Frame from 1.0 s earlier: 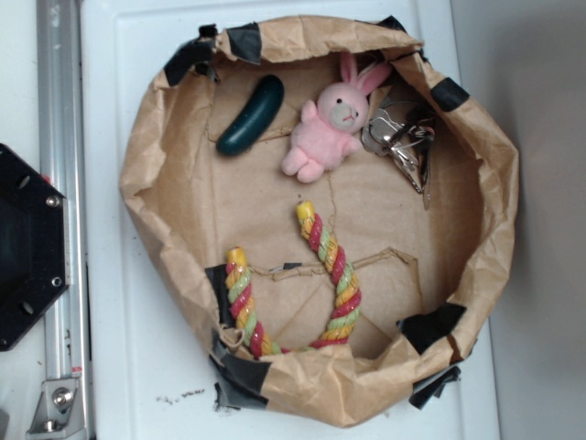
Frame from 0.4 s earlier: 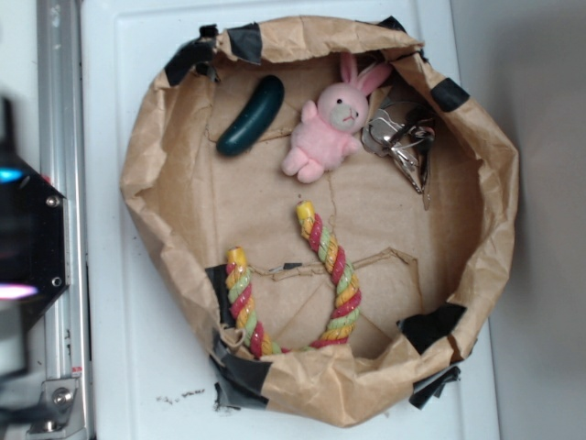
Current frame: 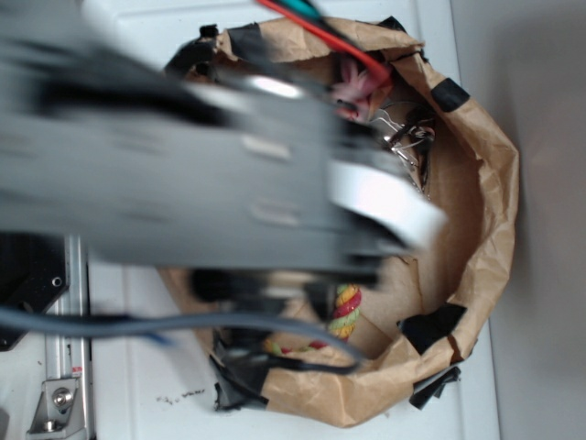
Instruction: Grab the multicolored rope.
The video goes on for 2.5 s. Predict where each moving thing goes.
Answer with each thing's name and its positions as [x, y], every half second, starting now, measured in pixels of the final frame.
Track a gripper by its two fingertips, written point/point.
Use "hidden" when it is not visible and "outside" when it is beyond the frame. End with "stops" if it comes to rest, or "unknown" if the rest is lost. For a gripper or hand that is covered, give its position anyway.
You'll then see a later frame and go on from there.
robot gripper: [353, 137]/[325, 298] [387, 166]/[354, 297] [374, 196]/[317, 317] [353, 252]/[341, 276] [351, 236]/[339, 261] [348, 221]/[336, 247]

